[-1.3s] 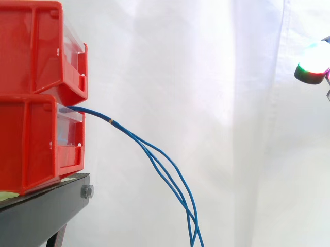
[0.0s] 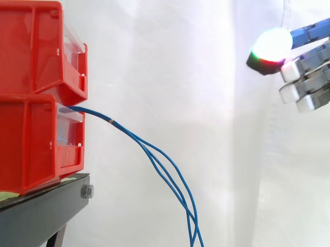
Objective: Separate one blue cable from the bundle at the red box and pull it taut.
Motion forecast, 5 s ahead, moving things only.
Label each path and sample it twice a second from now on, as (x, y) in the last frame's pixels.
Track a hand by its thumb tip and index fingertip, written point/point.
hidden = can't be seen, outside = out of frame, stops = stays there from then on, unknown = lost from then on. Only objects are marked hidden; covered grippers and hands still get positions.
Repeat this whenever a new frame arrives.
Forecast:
robot hand with glowing fingertips: (327, 3)/(263, 50) (297, 21)/(232, 71) (267, 39)/(201, 92) (237, 58)/(170, 113) (207, 102)/(148, 154) (197, 113)/(138, 164) (189, 120)/(127, 172) (179, 128)/(115, 182) (170, 136)/(103, 192) (168, 133)/(106, 176) (169, 125)/(108, 166)

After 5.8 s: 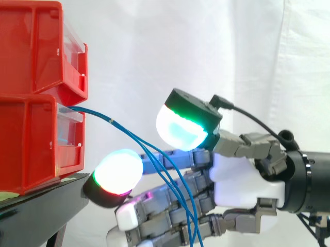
blue cable: (156, 153) (156, 153) (156, 153) (156, 153) (159, 151) (164, 147) (168, 144) stops
blue cable bundle: (152, 155) (152, 155) (152, 155) (153, 155) (155, 153) (160, 150) (164, 147) (166, 146) (167, 146) stops
robot hand with glowing fingertips: (168, 133)/(110, 172) (161, 139)/(117, 170) (161, 131)/(118, 161) (158, 125)/(115, 154) (155, 119)/(111, 149) (154, 114)/(112, 143) (152, 110)/(115, 140) (152, 112)/(119, 139) (154, 116)/(122, 138) (155, 120)/(125, 137) (154, 121)/(128, 137)

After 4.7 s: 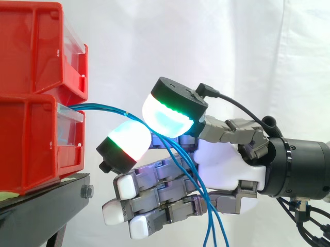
robot hand with glowing fingertips: (156, 122)/(127, 137) (153, 120)/(128, 137) (159, 133)/(129, 139) (160, 122)/(129, 143) (159, 124)/(130, 145) (161, 138)/(131, 145) (156, 110)/(134, 144) (159, 128)/(136, 142) (152, 116)/(136, 142) (148, 115)/(134, 140) (154, 122)/(134, 140)

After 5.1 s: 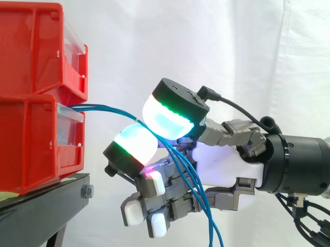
blue cable: (171, 147) (172, 146) (172, 145) (173, 144) (173, 144) (173, 144) (174, 144) (175, 145) (178, 143) stops
blue cable bundle: (170, 147) (170, 147) (170, 146) (171, 146) (172, 146) (173, 145) (174, 145) (175, 146) (178, 143) stops
robot hand with glowing fingertips: (155, 123)/(134, 140) (152, 109)/(134, 141) (150, 104)/(134, 141) (150, 112)/(135, 141) (150, 117)/(136, 141) (151, 117)/(137, 140) (152, 118)/(139, 139) (155, 122)/(140, 139) (163, 132)/(144, 137) (163, 128)/(143, 136) (154, 105)/(137, 137)

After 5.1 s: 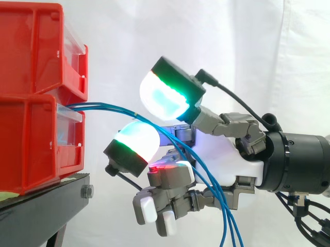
blue cable: (177, 140) (174, 143) (174, 143) (174, 142) (171, 145) (168, 147) (168, 147) (170, 146) (171, 145) stops
blue cable bundle: (176, 143) (173, 144) (173, 144) (173, 144) (171, 144) (169, 144) (169, 144) (170, 145) (171, 144) stops
robot hand with glowing fingertips: (152, 100)/(136, 137) (150, 116)/(136, 138) (153, 115)/(137, 137) (152, 113)/(136, 137) (151, 118)/(130, 137) (150, 122)/(125, 138) (149, 122)/(125, 138) (149, 120)/(128, 138) (147, 116)/(130, 138) (141, 110)/(131, 137) (147, 114)/(131, 137)

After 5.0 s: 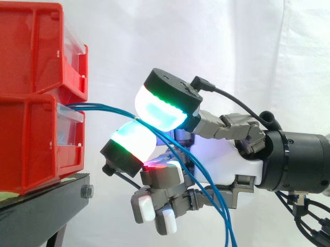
blue cable: (173, 144) (173, 144) (170, 146) (167, 148) (163, 149) (159, 149) (158, 148) (157, 148) (157, 148) (159, 147) (163, 144)
blue cable bundle: (172, 144) (172, 144) (169, 147) (164, 149) (160, 151) (155, 152) (154, 153) stops
robot hand with glowing fingertips: (147, 114)/(131, 137) (150, 112)/(132, 137) (149, 105)/(129, 138) (154, 116)/(127, 139) (146, 123)/(123, 140) (143, 121)/(122, 140) (155, 130)/(125, 139) (165, 138)/(128, 139) (167, 141)/(126, 139) (164, 133)/(125, 139) (146, 109)/(121, 135)

